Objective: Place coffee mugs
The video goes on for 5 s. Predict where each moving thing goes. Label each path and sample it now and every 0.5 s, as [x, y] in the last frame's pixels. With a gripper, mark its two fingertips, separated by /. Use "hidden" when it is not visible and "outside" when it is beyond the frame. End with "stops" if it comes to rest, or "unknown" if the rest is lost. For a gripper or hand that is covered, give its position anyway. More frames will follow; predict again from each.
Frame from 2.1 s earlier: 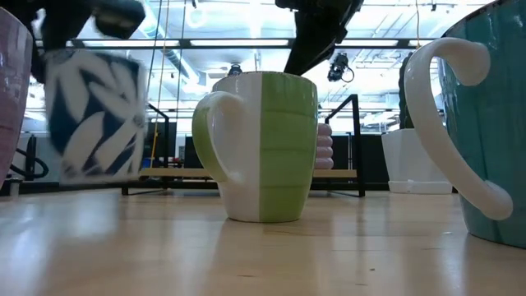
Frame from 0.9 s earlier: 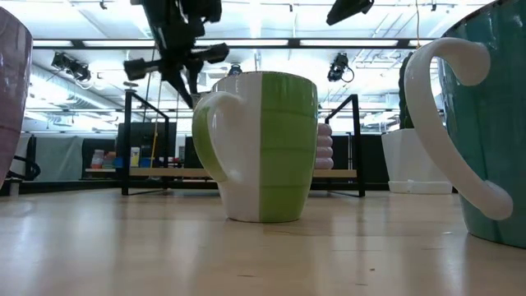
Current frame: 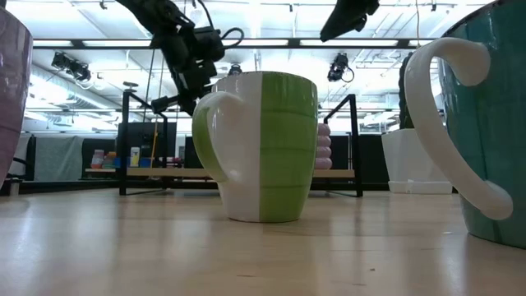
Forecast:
robot's left gripper: [212, 129]/[210, 130] [208, 124]/[206, 125] [210, 122]/[208, 122] [212, 122]/[206, 124] [213, 122]/[206, 124] [219, 107]/[206, 111] [235, 92]/[233, 91] [227, 113]/[227, 112] [225, 125]/[223, 126] [227, 124]/[224, 126] [234, 122]/[231, 123]
robot's right gripper: [321, 37]/[321, 41] [318, 33]/[317, 38] [316, 32]/[316, 37] [316, 31]/[316, 36] [316, 30]/[316, 35] [316, 29]/[316, 35] [315, 28]/[315, 33] [311, 24]/[311, 30] stops

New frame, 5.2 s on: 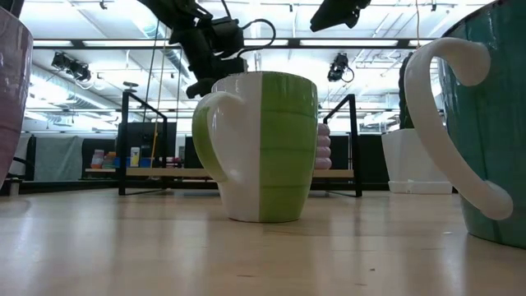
robot's left gripper: [234, 123]/[231, 124] [243, 119]/[240, 121] [233, 124]/[232, 125] [231, 135]/[230, 136] [239, 134]/[237, 135] [240, 134]/[238, 135] [243, 132]/[240, 134] [242, 130]/[239, 133] [244, 108]/[240, 112] [232, 84]/[221, 77] [161, 20]/outside
robot's right gripper: [311, 24]/[311, 30] [311, 24]/[311, 29] [311, 24]/[311, 29] [309, 22]/[309, 28] [309, 22]/[309, 28] [309, 22]/[309, 28] [309, 22]/[309, 28] [309, 22]/[309, 28] [309, 21]/[309, 27] [323, 34]/[322, 39] [324, 45]/[322, 51]

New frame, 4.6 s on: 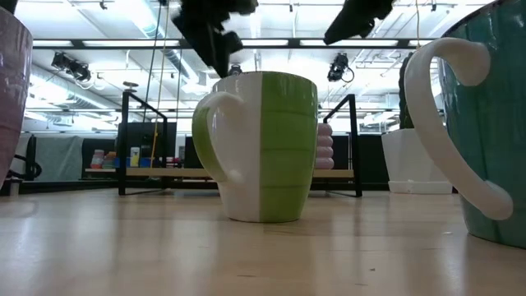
robot's left gripper: [223, 76]/[210, 63] [151, 12]/outside [198, 13]/outside [234, 72]/[215, 29] [232, 91]/[212, 59] [235, 106]/[209, 77] [199, 135]/[184, 129] [195, 150]/[190, 153] [208, 93]/[209, 82] [282, 55]/[301, 29] [283, 93]/[303, 75]
robot's right gripper: [326, 37]/[325, 43] [326, 46]/[324, 52] [330, 40]/[326, 45] [342, 73]/[338, 75] [342, 72]/[338, 74] [342, 70]/[338, 72] [344, 68]/[338, 71] [345, 68]/[339, 71] [346, 72]/[341, 74] [360, 53]/[356, 55] [360, 47]/[356, 49]

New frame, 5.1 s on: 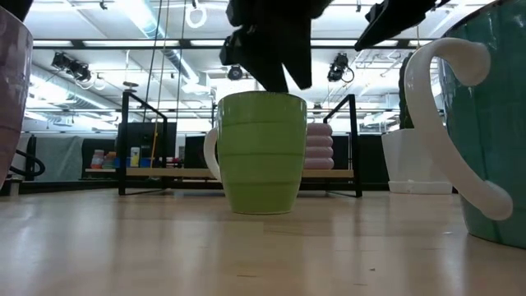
green and white mug: [258, 152] [238, 145] [218, 137] [199, 103] [188, 90] [190, 114] [193, 123] [193, 141] [194, 146] stops
robot's left gripper: [284, 100]/[304, 84] [284, 137]/[298, 131] [228, 125]/[227, 125] [181, 59]/[178, 58] [172, 86]/[171, 86] [182, 106]/[181, 106] [189, 113]/[188, 112] [190, 136]/[189, 136] [191, 138]/[189, 138] [198, 138]/[193, 137] [204, 136]/[199, 136]
robot's right gripper: [359, 46]/[355, 50] [360, 50]/[356, 54] [361, 50]/[356, 53] [363, 50]/[358, 53] [358, 44]/[353, 48] [355, 43]/[351, 47] [347, 36]/[344, 41] stops

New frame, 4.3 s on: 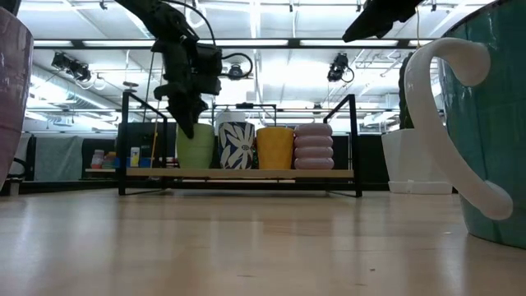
purple and white mug: [10, 100] [10, 100] [10, 100] [10, 100] [10, 100] [10, 100] [10, 100] [10, 99] [11, 96] [12, 92] [112, 96]
robot's left gripper: [196, 138]/[192, 137] [202, 137]/[198, 136] [206, 136]/[201, 135] [206, 127]/[202, 127] [202, 105]/[199, 105] [180, 68]/[174, 54] [114, 14]/outside [25, 44]/outside outside outside [130, 95]/[129, 94]
robot's right gripper: [346, 36]/[343, 40] [346, 36]/[343, 40] [346, 36]/[343, 40] [346, 36]/[343, 40] [346, 35]/[342, 40] [345, 34]/[342, 39] [343, 31]/[340, 35] [343, 30]/[339, 35] [343, 29]/[339, 35] stops

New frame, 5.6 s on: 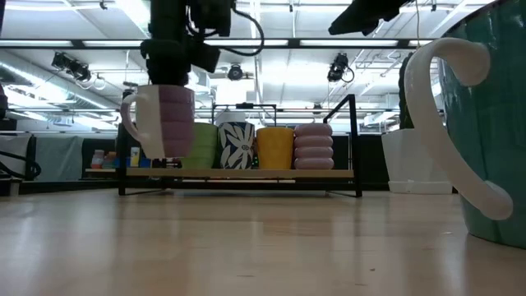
purple and white mug: [160, 122] [165, 128] [169, 136] [173, 136] stops
robot's left gripper: [171, 118]/[171, 118] [169, 125]/[169, 125] [169, 132]/[170, 132] [171, 132]/[172, 132] [170, 132]/[172, 131] [168, 131]/[170, 130] [187, 104]/[189, 103] [218, 62]/[217, 55] [225, 47]/[222, 38] [224, 48]/[220, 41] [208, 61]/[203, 55]
robot's right gripper: [332, 27]/[329, 32] [332, 28]/[329, 33] [331, 27]/[328, 32] [331, 27]/[328, 32] [331, 27]/[328, 32] [331, 28]/[328, 32] [331, 28]/[328, 32] [346, 20]/[341, 29] [402, 66]/[396, 74] [491, 86]/[487, 95] [520, 118]/[516, 123]

